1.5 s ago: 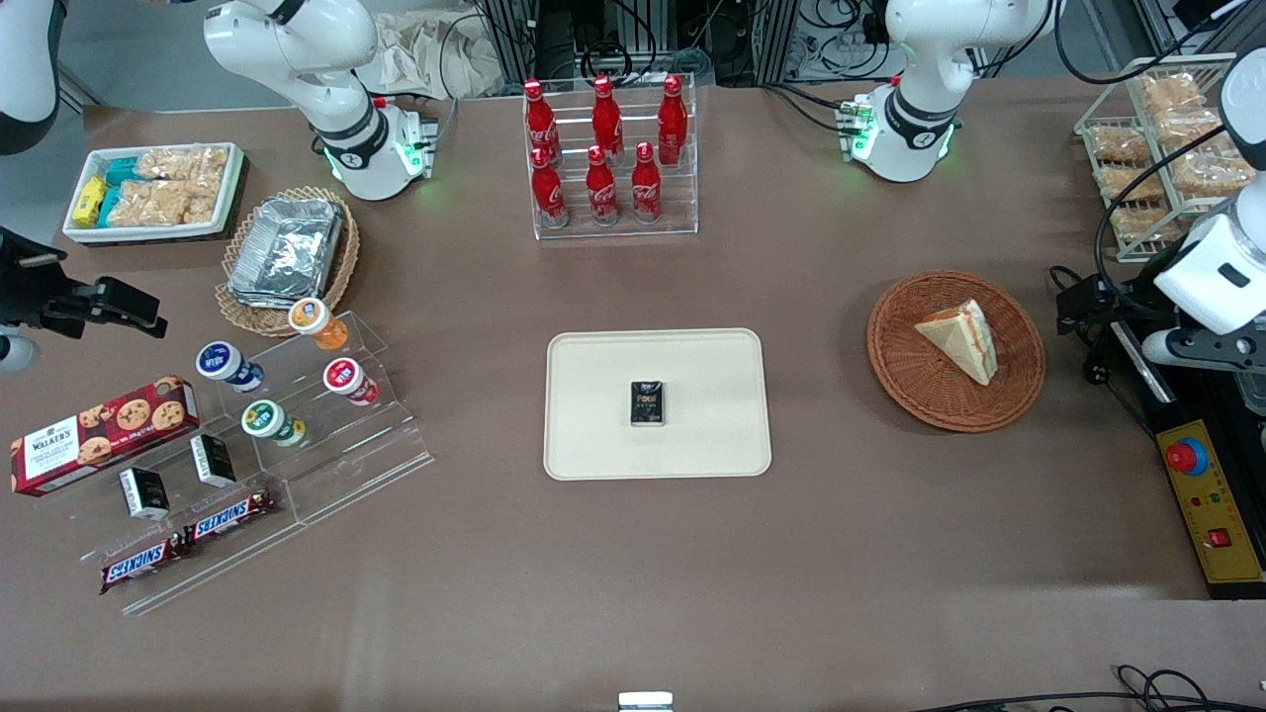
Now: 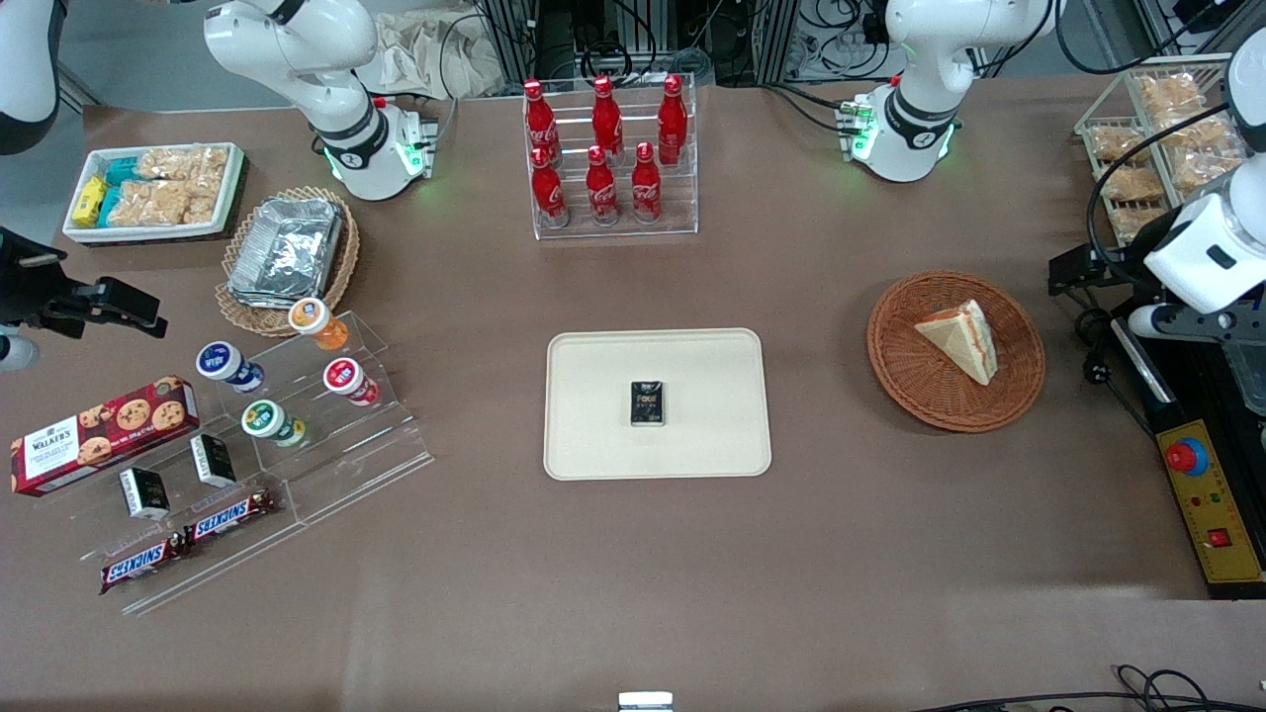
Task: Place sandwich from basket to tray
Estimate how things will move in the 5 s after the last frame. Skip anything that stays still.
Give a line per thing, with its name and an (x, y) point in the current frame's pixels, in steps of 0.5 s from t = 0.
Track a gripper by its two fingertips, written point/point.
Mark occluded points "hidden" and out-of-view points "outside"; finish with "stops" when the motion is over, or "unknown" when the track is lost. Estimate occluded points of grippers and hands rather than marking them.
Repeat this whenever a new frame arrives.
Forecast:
triangular sandwich: (961, 338) (961, 338) (961, 338) (961, 338) (961, 338) (961, 338) (961, 338) (961, 338) (980, 332) (989, 327) (950, 329)
gripper: (1052, 289)/(1128, 293) (1032, 274)/(1103, 269) (982, 293)/(1036, 265) (959, 318)/(999, 282) (946, 330)/(981, 291) (946, 334)/(978, 296) (939, 342)/(971, 304) (947, 337)/(962, 316) (955, 333)/(966, 318) (991, 314)/(1004, 299) (942, 314)/(957, 302)

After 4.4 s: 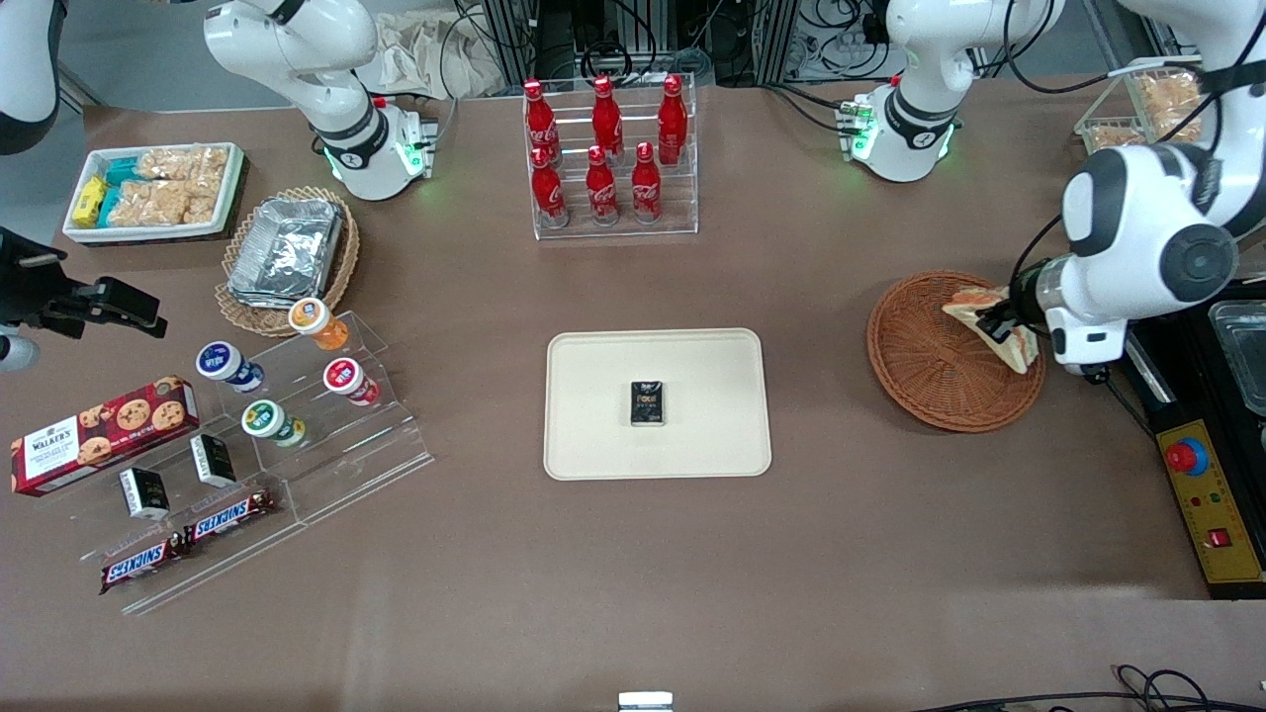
triangular sandwich: (997, 326) (963, 328) (876, 338) (801, 373) (756, 399) (745, 403) stops
gripper: (983, 316)/(995, 301) (965, 315)/(979, 302) (862, 316)/(879, 307) (788, 347)/(805, 341) (750, 374)/(766, 370) (734, 386)/(749, 383) (735, 386)/(750, 383) (723, 390)/(764, 381) (721, 389)/(776, 376) (760, 376)/(821, 360) (890, 368)/(962, 359)

